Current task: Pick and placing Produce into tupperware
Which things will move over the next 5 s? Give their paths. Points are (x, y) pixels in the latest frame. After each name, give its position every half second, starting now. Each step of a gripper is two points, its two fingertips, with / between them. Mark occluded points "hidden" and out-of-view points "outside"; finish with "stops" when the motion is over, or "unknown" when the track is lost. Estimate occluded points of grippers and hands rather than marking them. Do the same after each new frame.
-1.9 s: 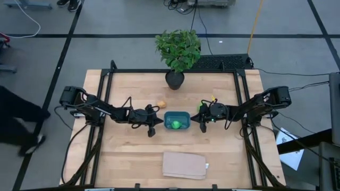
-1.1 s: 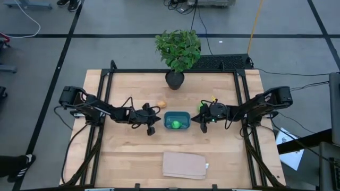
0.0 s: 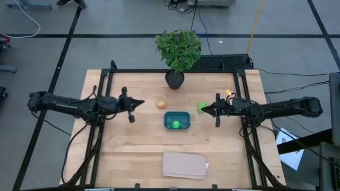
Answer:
robot's left gripper: (145, 102)/(145, 102) (139, 102)/(139, 102) (136, 104)/(136, 104) stops
robot's right gripper: (201, 109)/(201, 109) (207, 106)/(207, 106) (213, 105)/(213, 105) (212, 106)/(212, 106) (209, 101)/(209, 101) (208, 98)/(208, 97) (208, 87)/(208, 87) (200, 90)/(200, 90) (201, 86)/(201, 86) (202, 91)/(201, 90) (199, 102)/(196, 94)

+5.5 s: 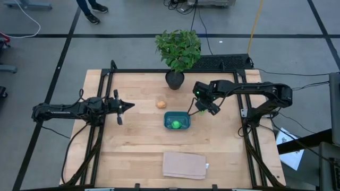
light green lime: (201, 107) (201, 107) (201, 107) (201, 107) (201, 107) (201, 107) hidden hidden (194, 98) (188, 98) (183, 98)
robot's right gripper: (204, 108)/(198, 100) (205, 110)/(199, 104) (205, 110)/(198, 103) (204, 111)/(198, 104) (203, 110)/(199, 105) (199, 106)/(195, 100) (197, 102)/(195, 95) (196, 102)/(194, 94) (194, 101)/(193, 94) (192, 100)/(191, 93) (184, 103)/(182, 96)

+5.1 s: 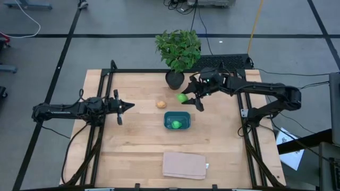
light green lime: (182, 98) (180, 107) (180, 113) (180, 116) (180, 119) (181, 120) (181, 122) stops
robot's right gripper: (182, 102)/(181, 95) (181, 108)/(179, 101) (182, 117)/(179, 110) (180, 121)/(178, 115) (183, 122)/(179, 116) (184, 121)/(179, 116) (184, 124)/(178, 119) (184, 124)/(178, 120) (185, 124)/(179, 120) (184, 125)/(178, 121) (184, 127)/(179, 122)

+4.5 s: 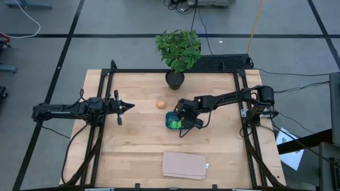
robot's right gripper: (184, 125)/(178, 121) (184, 126)/(178, 122) (185, 127)/(178, 122) (183, 123)/(177, 117) (178, 114)/(175, 108) (176, 103)/(176, 103) (176, 101)/(176, 101) (176, 99)/(176, 99) (176, 104)/(176, 104) (175, 109)/(175, 109) (175, 112)/(175, 112)

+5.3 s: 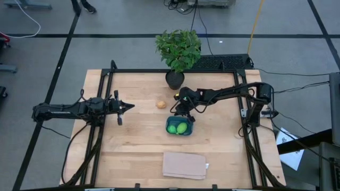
robot's left gripper: (135, 106)/(135, 106) (135, 106)/(135, 106) (135, 106)/(135, 106) (135, 106)/(135, 106) (135, 106)/(135, 106) (135, 106)/(135, 106) (135, 106)/(135, 106) (135, 106)/(135, 106) (135, 104)/(135, 105) (134, 104)/(135, 105) (136, 93)/(136, 94)
robot's right gripper: (174, 115)/(174, 115) (174, 115)/(174, 115) (174, 117)/(174, 117) (174, 111)/(174, 111) (181, 109)/(181, 109) (198, 107)/(198, 107) (204, 106)/(204, 106) stops

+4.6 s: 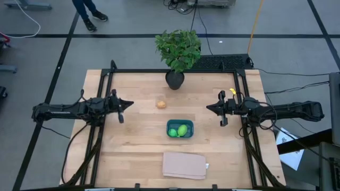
tan potato: (161, 105) (161, 105) (161, 105) (161, 105) (161, 105) (161, 105) (161, 104) (161, 104) (160, 104) (155, 103) (149, 103)
robot's left gripper: (134, 102)/(134, 103) (140, 94)/(140, 95) (153, 96)/(153, 96) (161, 98)/(161, 103) (161, 96)/(161, 108) (163, 99)/(163, 110) (162, 99)/(162, 111) (162, 102)/(162, 109) (162, 103)/(162, 109) (160, 99)/(159, 106) (153, 100)/(152, 107)

